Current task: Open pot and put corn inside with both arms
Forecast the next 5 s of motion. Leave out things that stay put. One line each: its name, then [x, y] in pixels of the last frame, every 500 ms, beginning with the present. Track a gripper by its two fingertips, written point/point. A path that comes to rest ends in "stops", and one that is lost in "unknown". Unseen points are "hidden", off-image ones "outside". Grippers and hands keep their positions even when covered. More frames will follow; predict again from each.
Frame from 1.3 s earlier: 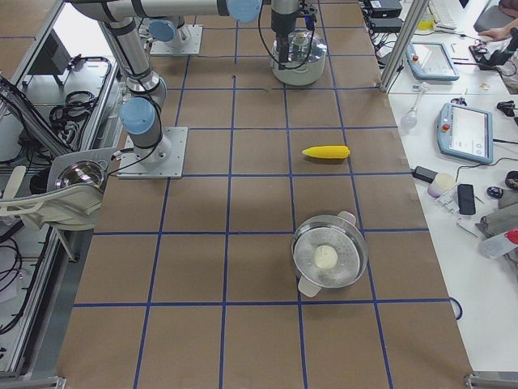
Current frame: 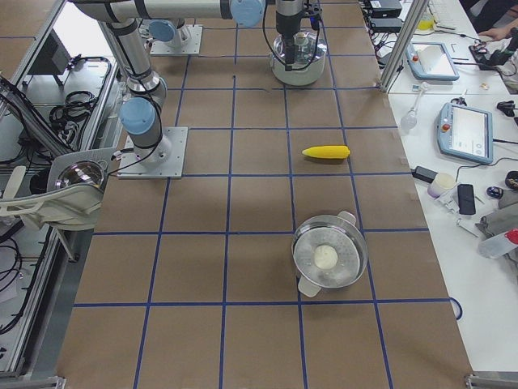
yellow corn cob: [326, 152] [326, 152] [326, 152] [326, 152] [326, 152] [326, 152] [326, 152] [327, 151] [329, 148] [329, 135] [322, 94]
left gripper: outside outside outside outside [300, 18]/[300, 12] [301, 23]/[301, 17] [303, 34]/[303, 28] [304, 38]/[304, 33] [304, 37]/[304, 32] [303, 36]/[303, 32] outside
right gripper: [289, 70]/[289, 60] [290, 71]/[290, 61] [294, 81]/[294, 71] [300, 96]/[301, 86] [305, 112]/[307, 102] [313, 129]/[314, 119] [321, 148]/[322, 138] [326, 156]/[327, 146] [327, 153]/[328, 144] [326, 140]/[327, 131] [319, 100]/[319, 92]

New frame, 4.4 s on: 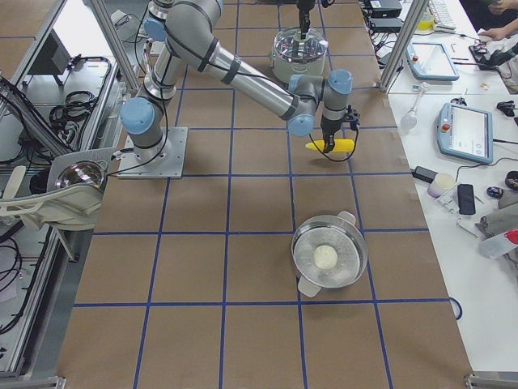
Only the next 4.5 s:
yellow corn cob: [331, 146] [324, 106] [318, 65] [311, 46] [305, 52] [299, 58] stops
glass pot lid: [300, 41] hidden hidden hidden hidden [286, 23] stops
right gripper: [328, 152]/[329, 143] [321, 111]/[321, 103] [314, 71]/[314, 63] [309, 49]/[308, 42] [306, 48]/[305, 40] [303, 47]/[302, 39] [300, 58]/[300, 49] [298, 70]/[298, 60] [290, 71]/[291, 61] [283, 69]/[284, 59]

